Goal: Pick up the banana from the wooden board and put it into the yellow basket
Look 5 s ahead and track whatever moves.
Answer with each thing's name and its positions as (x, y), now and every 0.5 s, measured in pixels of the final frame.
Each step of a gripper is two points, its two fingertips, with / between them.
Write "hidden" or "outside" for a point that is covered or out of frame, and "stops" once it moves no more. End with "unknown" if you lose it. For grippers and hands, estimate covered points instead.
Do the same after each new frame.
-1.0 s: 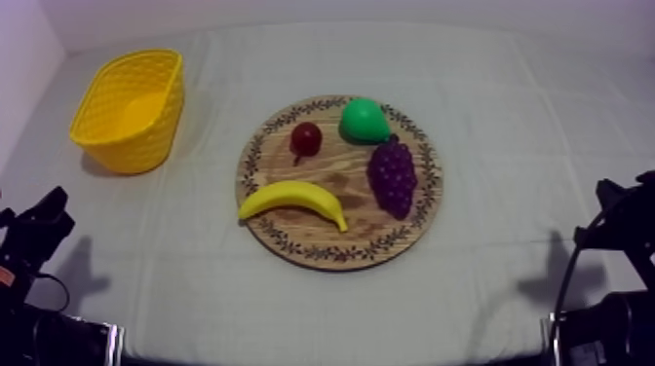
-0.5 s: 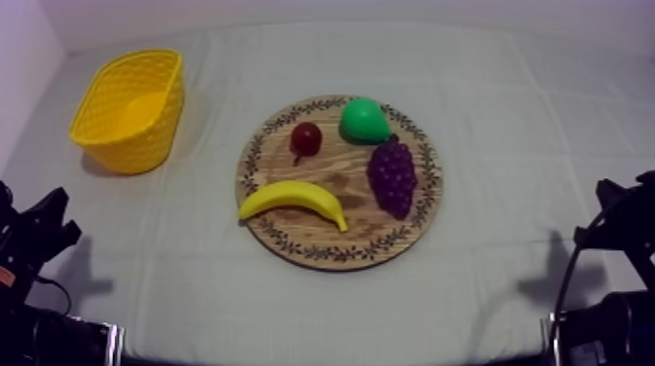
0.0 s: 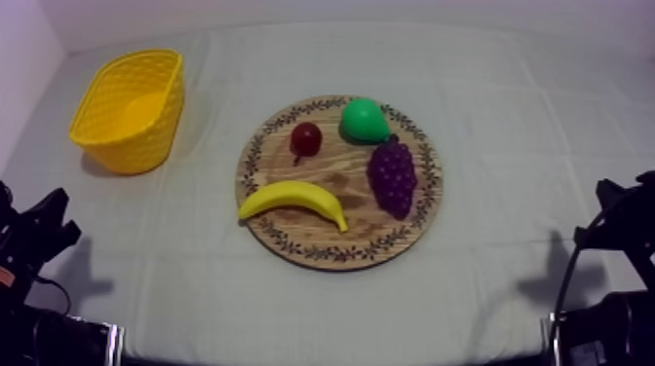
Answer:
robot's left gripper: (65, 195)/(65, 195) (62, 192)/(62, 192) (45, 136)/(45, 136) (73, 39)/(73, 39) (190, 45)/(191, 47) (230, 146)/(232, 149) (213, 138)/(236, 190) (231, 158)/(255, 218) (258, 175)/(281, 228) (284, 169)/(303, 215) (285, 184)/(301, 216)

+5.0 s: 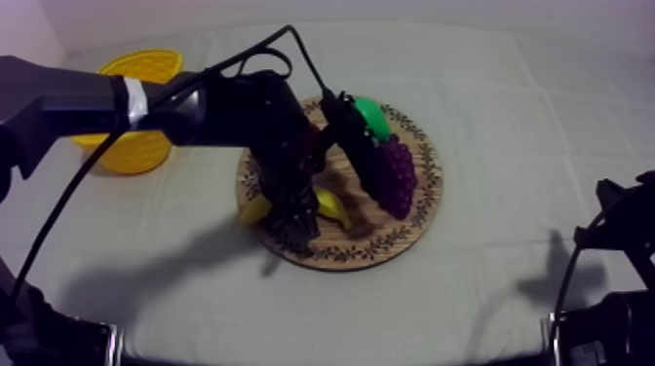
yellow banana: (295, 202) (299, 197) (268, 94) (190, 31) (120, 55) (123, 90) (128, 106) (134, 115) stops
robot's left gripper: (285, 184)/(301, 216) (286, 190)/(299, 211) (271, 107)/(287, 126) (172, 36)/(191, 49) (105, 67)/(124, 73) (117, 102)/(136, 105) (123, 111)/(149, 117) (138, 110)/(151, 115) (129, 141)/(132, 142) (91, 190)/(94, 191) (70, 205)/(73, 206)

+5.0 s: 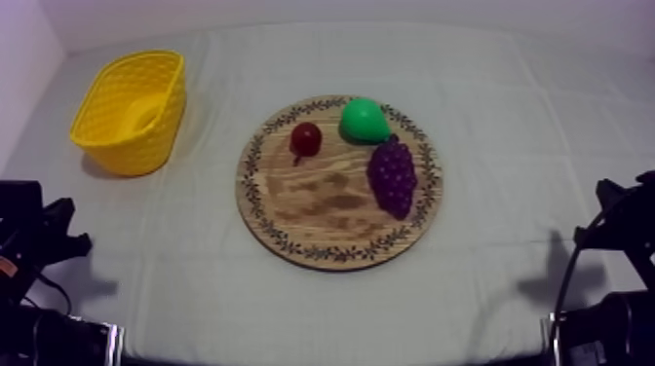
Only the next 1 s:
robot's left gripper: (70, 205)/(73, 206) (65, 200)/(66, 200) (65, 194)/(66, 194)

